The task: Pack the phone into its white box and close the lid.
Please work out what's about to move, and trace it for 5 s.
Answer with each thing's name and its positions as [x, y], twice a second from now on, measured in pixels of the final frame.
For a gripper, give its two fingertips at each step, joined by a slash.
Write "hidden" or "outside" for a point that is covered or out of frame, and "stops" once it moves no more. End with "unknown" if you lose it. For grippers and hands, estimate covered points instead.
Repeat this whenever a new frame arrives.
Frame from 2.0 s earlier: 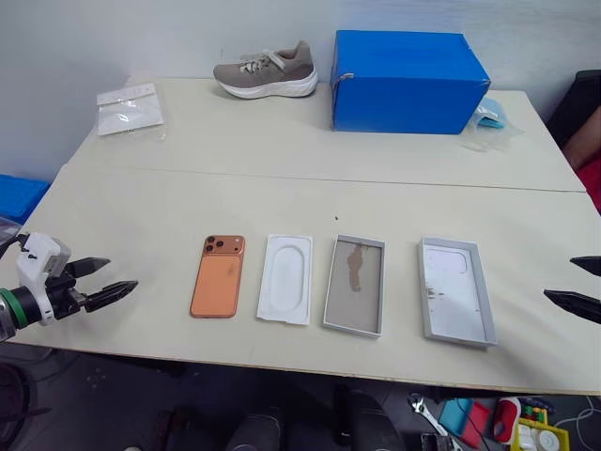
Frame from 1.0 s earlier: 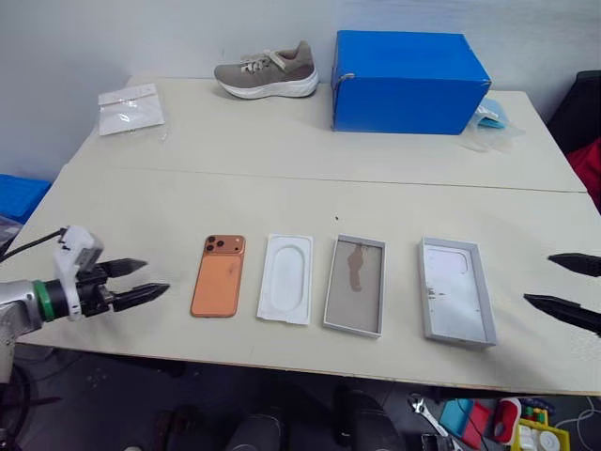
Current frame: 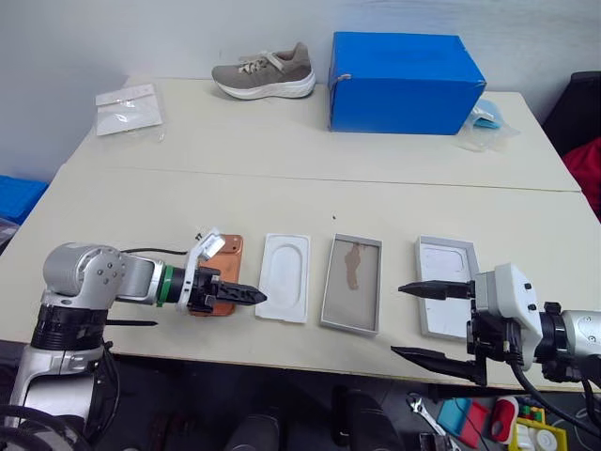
white insert tray: [284, 278] [285, 278] [298, 272] [277, 263] [284, 262] [296, 261] [324, 277] [351, 282] [356, 281] [361, 281] [361, 285]
left gripper: [268, 298]/[256, 300] [275, 294]/[264, 297] [280, 288]/[274, 289] [257, 277]/[253, 280] [263, 276]/[258, 278] [272, 276]/[268, 278] [300, 289]/[295, 291] [330, 295]/[325, 296] [336, 292]/[332, 294] [343, 285]/[334, 289] [338, 281]/[320, 286]
right gripper: [391, 348]/[397, 288] [389, 343]/[399, 287] [389, 341]/[400, 287] [377, 354]/[384, 298] [361, 344]/[365, 316] [348, 339]/[350, 334] [349, 349]/[350, 319] [407, 340]/[420, 285] [402, 345]/[418, 290] [399, 337]/[416, 284] [396, 332]/[413, 280]

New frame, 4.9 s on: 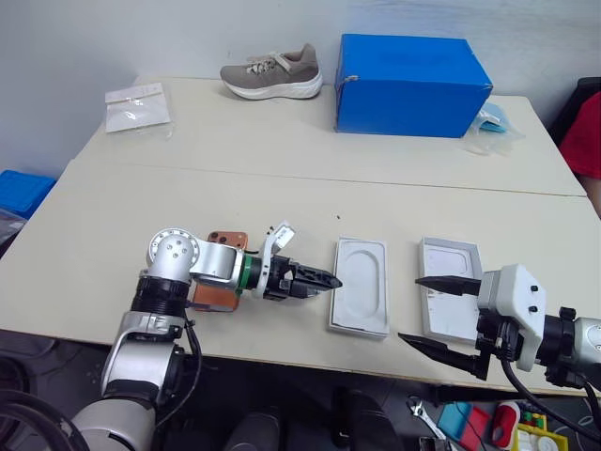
white insert tray: [361, 285] [361, 285] [356, 284] [357, 284] [353, 284] [346, 284] [347, 284] [355, 284] stops
white box base with grey interior: [360, 288] [360, 288] [356, 286] [357, 286] [353, 286] [346, 286] [347, 286] [355, 286] stops
left gripper: [343, 284]/[324, 290] [319, 268]/[306, 271] [318, 279]/[304, 254] [318, 292]/[311, 248] [321, 289]/[314, 247] [321, 289]/[314, 246] [320, 287]/[312, 246] [320, 288]/[313, 246] [254, 272]/[242, 249] [199, 284]/[188, 283] [211, 285]/[195, 287]
right gripper: [397, 334]/[415, 281] [390, 327]/[406, 276] [374, 299]/[377, 289] [366, 291]/[367, 289] [355, 291]/[355, 288] [334, 287]/[335, 283] [341, 283]/[342, 279] [358, 284]/[359, 280] [332, 263]/[334, 259] [278, 276]/[280, 273] [259, 284]/[260, 281]

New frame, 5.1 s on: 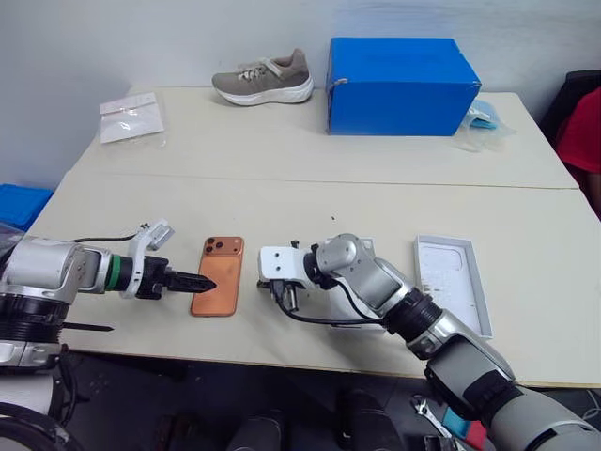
orange phone: [218, 276] [236, 277] [242, 277] [246, 279] [227, 287] [213, 289] [209, 291] [225, 283] [223, 281] [224, 281] [217, 263]
white insert tray: [354, 284] [354, 284] [356, 285] [356, 287] [338, 287] [326, 285] [323, 286] [316, 291] [316, 291] [316, 291] [309, 291]
white box base with grey interior: [354, 286] [354, 286] [356, 287] [356, 288] [338, 288] [326, 287] [323, 288] [316, 292] [316, 292] [316, 292] [309, 292]
white box lid with phone picture: [452, 287] [452, 287] [454, 289] [454, 290] [432, 282] [417, 280] [414, 280] [437, 288] [437, 288] [437, 288] [427, 285]
left gripper: [217, 285]/[199, 287] [236, 286]/[218, 287] [240, 281]/[223, 286] [246, 280]/[227, 286] [230, 294]/[208, 294] [213, 295]/[192, 298] [195, 298]/[174, 307] [225, 295]/[206, 297] [247, 295]/[225, 300] [239, 301]/[230, 303] [231, 291]/[224, 294]
right gripper: [257, 286]/[258, 282] [256, 284]/[257, 280] [263, 282]/[264, 278] [267, 284]/[268, 280] [257, 286]/[258, 282] [257, 286]/[258, 282] [254, 288]/[255, 285] [245, 296]/[246, 292] [245, 296]/[246, 292] [247, 295]/[248, 291] [248, 267]/[249, 260]

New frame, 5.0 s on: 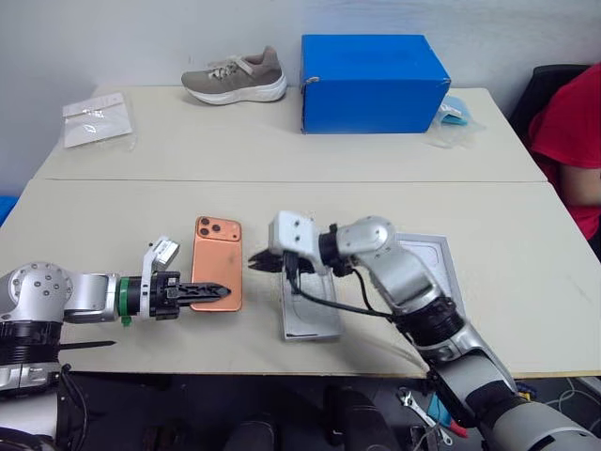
orange phone: [217, 263] [280, 269] [317, 284] [324, 286] [321, 286] [316, 284] [321, 283] [326, 282] [330, 283] [330, 286] [329, 288]
white insert tray: [309, 291] [320, 290] [322, 289] [326, 289] [324, 289] [321, 289] [321, 290] [321, 290] [326, 290] stops
white box base with grey interior: [309, 292] [320, 291] [322, 290] [326, 290] [324, 291] [321, 291] [321, 291] [321, 291] [326, 291] stops
white box lid with phone picture: [427, 285] [442, 290] [445, 291] [449, 292] [449, 292] [449, 292] [448, 292] [447, 292] [448, 292] [450, 293] [453, 294]
left gripper: [231, 291]/[224, 294] [293, 300]/[285, 303] [333, 310]/[325, 312] [344, 309]/[333, 311] [353, 308]/[328, 311] [348, 311]/[323, 311] [348, 311]/[325, 310] [348, 311]/[327, 310] [339, 308]/[322, 304] [311, 300]/[303, 276] [283, 292]/[285, 248]
right gripper: [248, 267]/[249, 260] [353, 298]/[362, 247] [363, 303]/[379, 257] [362, 300]/[380, 254] [361, 300]/[380, 254] [356, 300]/[376, 255] [354, 307]/[371, 260] [352, 314]/[366, 265] [352, 316]/[368, 268] [370, 302]/[397, 268] [389, 288]/[426, 268]

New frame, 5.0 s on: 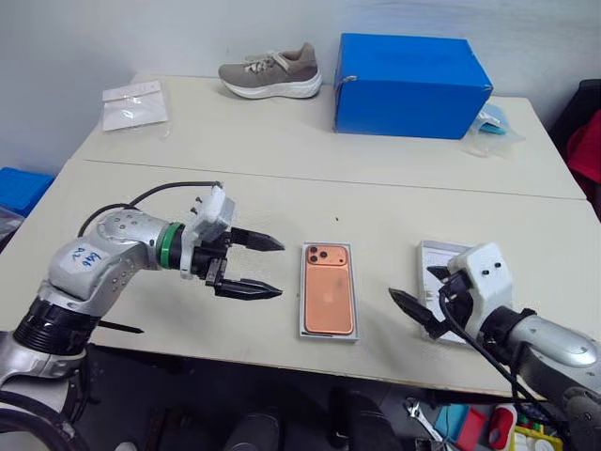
white box lid with phone picture: [453, 294] [446, 290] [433, 282] [336, 251] [269, 241] [267, 278] [275, 281] [291, 280] [317, 282] [327, 287] [332, 288]
left gripper: [283, 292]/[285, 248] [283, 296]/[285, 250] [274, 301]/[277, 255] [260, 298]/[260, 255] [247, 305]/[244, 263] [239, 297]/[233, 257] [256, 280]/[254, 275] [277, 280]/[276, 275] [291, 281]/[289, 276] [279, 275]/[277, 271] [297, 276]/[295, 272]
right gripper: [389, 288]/[426, 268] [402, 285]/[434, 269] [407, 281]/[417, 276] [326, 249]/[332, 253] [261, 226]/[266, 233] [258, 261]/[264, 266] [269, 264]/[274, 269] [282, 271]/[290, 275] [316, 282]/[325, 283] [343, 329]/[346, 317] [358, 364]/[359, 360]

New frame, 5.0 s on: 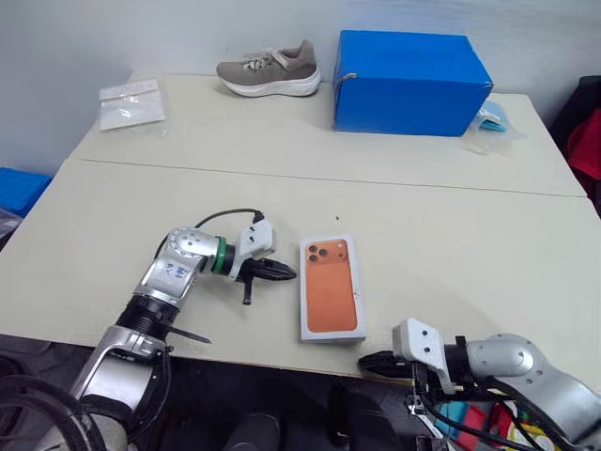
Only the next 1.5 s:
left gripper: [297, 276]/[295, 272] [307, 279]/[305, 275] [333, 267]/[332, 262] [321, 272]/[319, 268]
right gripper: [358, 364]/[359, 360] [357, 347]/[358, 343] [350, 309]/[351, 306] [357, 315]/[358, 311]

